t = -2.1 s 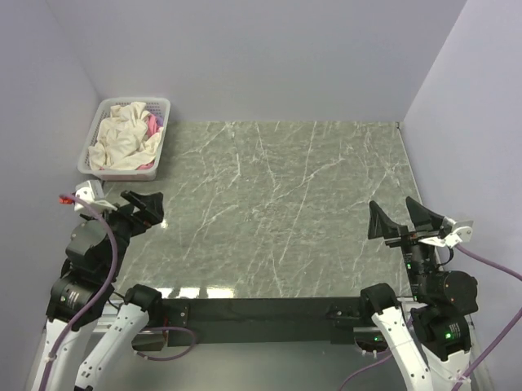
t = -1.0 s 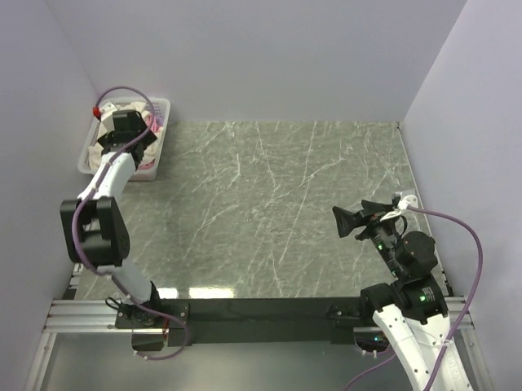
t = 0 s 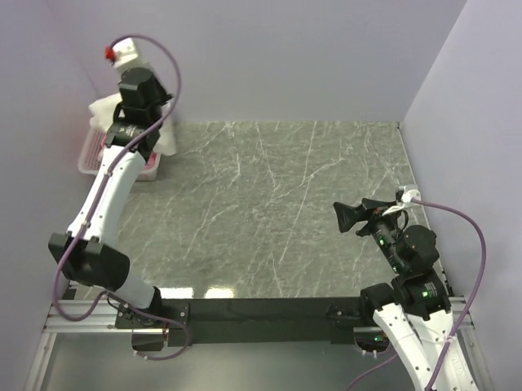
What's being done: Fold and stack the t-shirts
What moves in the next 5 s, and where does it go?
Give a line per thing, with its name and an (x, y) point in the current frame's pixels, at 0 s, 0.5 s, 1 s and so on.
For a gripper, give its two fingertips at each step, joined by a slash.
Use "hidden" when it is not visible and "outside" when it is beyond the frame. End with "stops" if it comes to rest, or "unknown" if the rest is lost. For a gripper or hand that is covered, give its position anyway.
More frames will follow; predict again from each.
cream t-shirt: (135, 124) (257, 175) (297, 207) (284, 217) (284, 217) (284, 217) (284, 217) (287, 214) (286, 212) (274, 205) (261, 199)
robot's left gripper: (153, 85)/(153, 85) (260, 104)/(260, 104) (212, 198)/(234, 200) (258, 233)/(277, 243) (289, 240)/(305, 249) (292, 244)/(304, 251) (294, 248)/(294, 248) (256, 222)/(256, 222) (215, 204)/(215, 204) (179, 175)/(179, 175) (131, 146)/(131, 146)
robot's right gripper: (333, 201)/(360, 197) (346, 196)/(374, 194) (336, 202)/(363, 200) (324, 212)/(345, 216) (331, 218)/(351, 224) (333, 217)/(353, 225) (329, 218)/(348, 225) (331, 223)/(350, 232) (328, 224)/(344, 233) (355, 196)/(355, 196) (374, 173)/(375, 174)

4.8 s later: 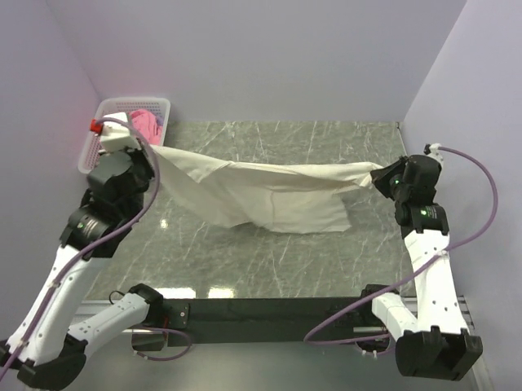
cream t-shirt: (259, 193) (263, 210) (263, 221) (263, 221) (261, 209) (256, 182) (253, 165) (264, 213) (272, 238) stops
robot's left gripper: (139, 150)/(139, 150) (157, 165)/(157, 165) (168, 179)/(168, 179) (164, 181)/(164, 181) (163, 181)/(163, 181) (142, 121)/(142, 121) (105, 130)/(105, 130) (139, 129)/(139, 129) (182, 175)/(182, 175) stops
robot's right gripper: (374, 173)/(374, 173) (363, 175)/(371, 183) (342, 176)/(357, 186) (327, 177)/(341, 184) (328, 185)/(330, 186) (369, 113)/(369, 113) (398, 131)/(398, 131) (388, 143)/(388, 143) (350, 175)/(354, 178) (346, 180)/(355, 187) (346, 191)/(355, 199)

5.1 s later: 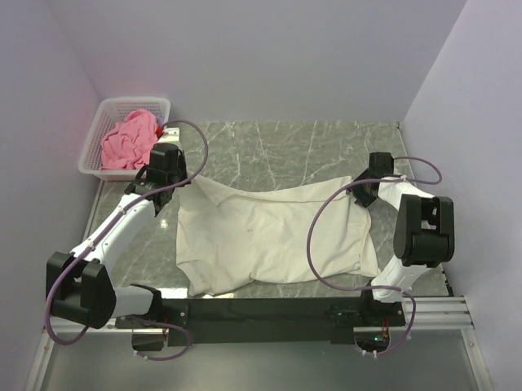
cream t-shirt: (272, 236) (272, 236) (272, 236) (271, 206) (269, 164) (236, 92) (239, 175) (260, 214) (274, 220) (274, 214) (273, 212)
robot's left gripper: (182, 173)/(182, 173) (182, 173)/(182, 173) (182, 173)/(182, 173) (182, 173)/(182, 173) (154, 94)/(154, 94) (60, 38)/(60, 38) outside (173, 115)/(173, 115) (195, 131)/(195, 131) (193, 113)/(193, 113) (201, 108)/(201, 108)
robot's right gripper: (347, 192)/(356, 201) (348, 190)/(356, 199) (348, 192)/(353, 197) (353, 186)/(353, 187) (375, 97)/(376, 97) (441, 54)/(442, 54) (481, 97)/(481, 97) (394, 139)/(394, 139) (370, 153)/(370, 153) (371, 142)/(371, 142) (370, 145)/(370, 145)

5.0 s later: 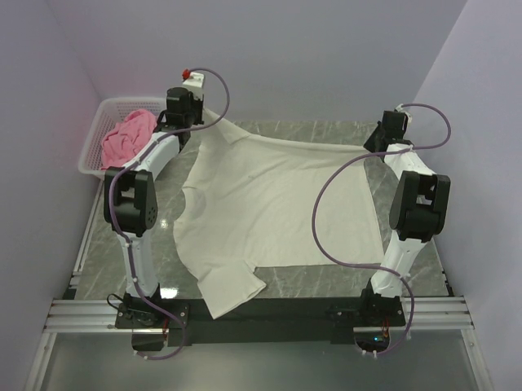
robot's left gripper: (200, 108)/(200, 108) (218, 109)/(223, 109) (192, 133)/(205, 131) (195, 144)/(205, 144) (198, 150)/(207, 150) (203, 148)/(203, 148) (189, 148)/(189, 148) (189, 149)/(189, 149) (185, 141)/(185, 141) (185, 143)/(185, 143) (181, 146)/(181, 146)
robot's right gripper: (370, 145)/(370, 145) (368, 145)/(368, 145) (366, 147)/(366, 147) (366, 149)/(366, 149) (364, 150)/(364, 150) (361, 153)/(361, 153) (359, 136)/(359, 136) (354, 139)/(354, 139) (354, 137)/(354, 137) (355, 137)/(355, 138) (361, 143)/(361, 143)

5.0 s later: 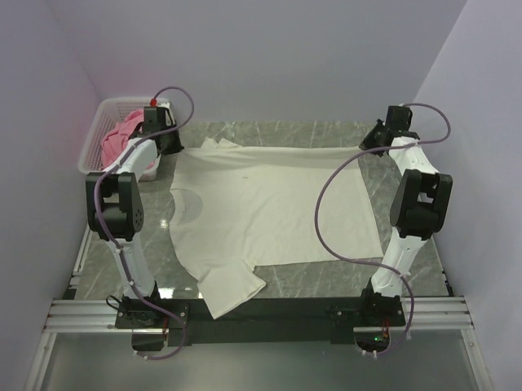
cream t-shirt: (268, 212) (268, 217) (268, 220) stops
robot's left gripper: (181, 148)/(181, 148) (181, 157)/(181, 157) (180, 165)/(180, 165) (180, 176)/(180, 176) (180, 180)/(180, 180) (182, 187)/(182, 187) (183, 192)/(183, 192) (174, 194)/(188, 189) (159, 182)/(184, 173) (150, 206)/(175, 196) (149, 208)/(174, 198)
robot's right gripper: (361, 145)/(361, 146) (364, 156)/(364, 156) (365, 166)/(365, 167) (366, 172)/(366, 172) (363, 181)/(363, 181) (364, 184)/(364, 184) (366, 183)/(366, 183) (365, 185)/(371, 190) (322, 168)/(338, 173) (242, 165)/(255, 159) (218, 182)/(227, 174)

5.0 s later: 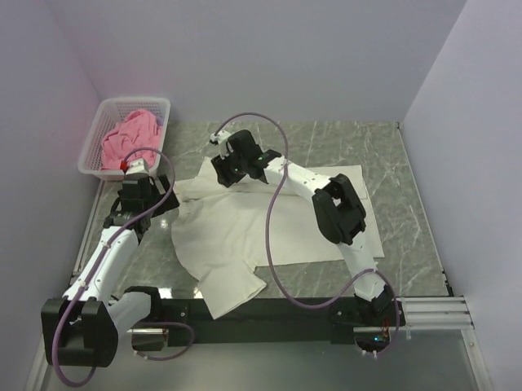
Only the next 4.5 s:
robot's left gripper: (149, 208)/(174, 198) (149, 208)/(174, 198) (149, 208)/(174, 198) (150, 207)/(175, 198) (151, 207)/(176, 198) (151, 208)/(176, 198) (151, 207)/(176, 198) (163, 206)/(187, 198) (181, 187)/(201, 179) (197, 188)/(213, 184)
robot's right gripper: (218, 181)/(227, 173) (220, 181)/(226, 175) (220, 183)/(225, 178) (219, 185)/(224, 179) (224, 186)/(224, 186) (228, 189)/(228, 189) (231, 209)/(231, 209) stops

